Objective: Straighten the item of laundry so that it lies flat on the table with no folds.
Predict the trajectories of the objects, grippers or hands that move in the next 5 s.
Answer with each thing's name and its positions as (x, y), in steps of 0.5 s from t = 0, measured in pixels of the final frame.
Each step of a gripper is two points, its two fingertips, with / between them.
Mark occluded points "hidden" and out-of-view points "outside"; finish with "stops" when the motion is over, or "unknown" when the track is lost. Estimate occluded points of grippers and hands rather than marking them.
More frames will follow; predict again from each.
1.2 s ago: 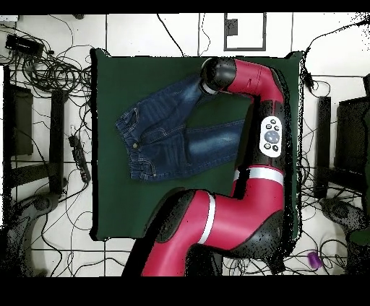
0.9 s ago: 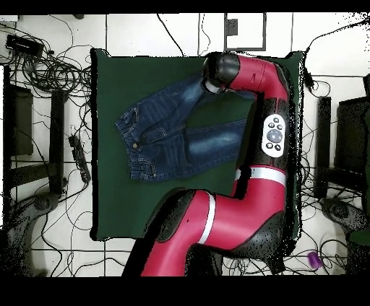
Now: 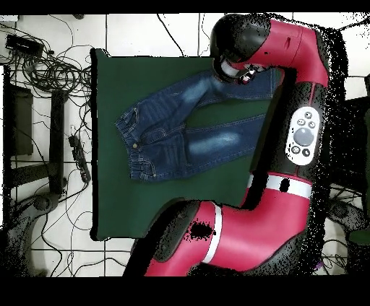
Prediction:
gripper: (228, 73)/(238, 80) (242, 71)/(253, 78) (250, 90)/(260, 97) (253, 101)/(263, 108) (260, 100)/(270, 107) (258, 106)/(268, 112) (255, 106)/(265, 112) (256, 110)/(266, 116) stops

